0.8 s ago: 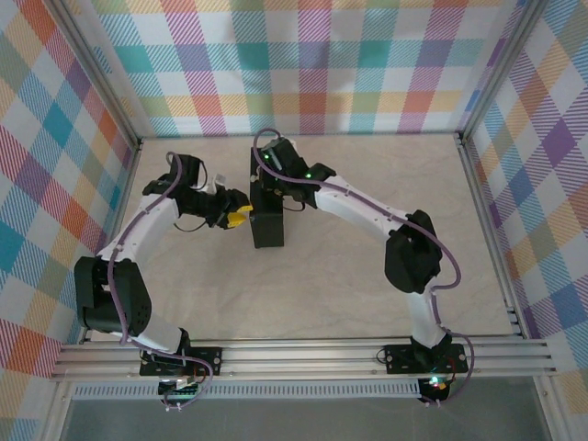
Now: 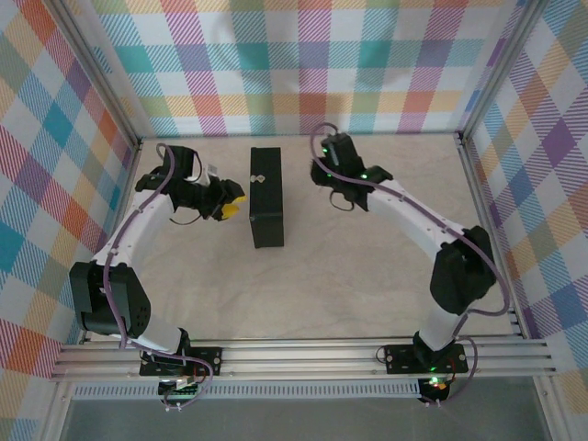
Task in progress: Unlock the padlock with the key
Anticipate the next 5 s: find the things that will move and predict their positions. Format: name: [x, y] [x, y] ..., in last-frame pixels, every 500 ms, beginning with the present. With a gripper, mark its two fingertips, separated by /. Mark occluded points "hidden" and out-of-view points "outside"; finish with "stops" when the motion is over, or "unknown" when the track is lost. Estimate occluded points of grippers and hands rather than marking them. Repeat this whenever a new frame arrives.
black tin box with Starry Night lid: [266, 198] [266, 198] [266, 198] [266, 198] [266, 198] [266, 198] [266, 198] [274, 198] [286, 198] [294, 205] [291, 208]
robot's left gripper: [237, 208]/[245, 198] [232, 210]/[240, 199] [230, 210]/[239, 199] [228, 212]/[237, 201] [215, 204]/[224, 193] [212, 210]/[222, 199] [212, 211]/[222, 201] [213, 211]/[222, 201] [227, 213]/[237, 204] [247, 208]/[258, 201] [255, 208]/[266, 201]
robot's right gripper: [318, 166]/[327, 168] [354, 217]/[362, 218] [356, 229]/[365, 231] [342, 210]/[372, 212] [286, 192]/[318, 191] [253, 191]/[287, 190] [249, 193]/[283, 191] [255, 197]/[283, 196] [283, 198]/[308, 205] [302, 210]/[323, 221] [300, 217]/[320, 229]

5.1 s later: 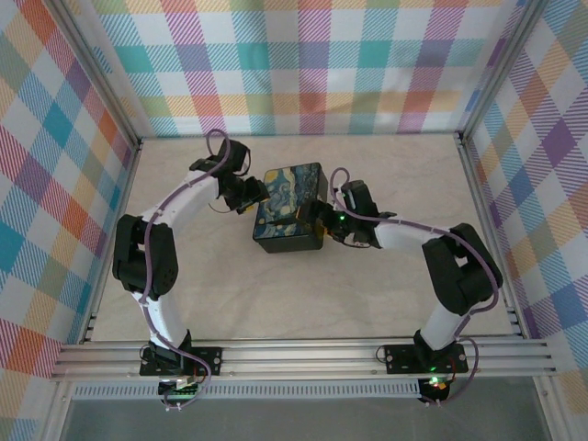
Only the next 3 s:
robot's left gripper: [254, 206]/[265, 200] [246, 211]/[261, 207] [250, 208]/[265, 203] [253, 206]/[267, 201] [219, 201]/[249, 191] [183, 220]/[214, 216] [186, 221]/[217, 218]
robot's right gripper: [298, 216]/[318, 229] [293, 212]/[313, 224] [306, 207]/[326, 219] [320, 199]/[340, 212] [363, 198]/[391, 204] [391, 215]/[422, 219] [390, 214]/[419, 216]

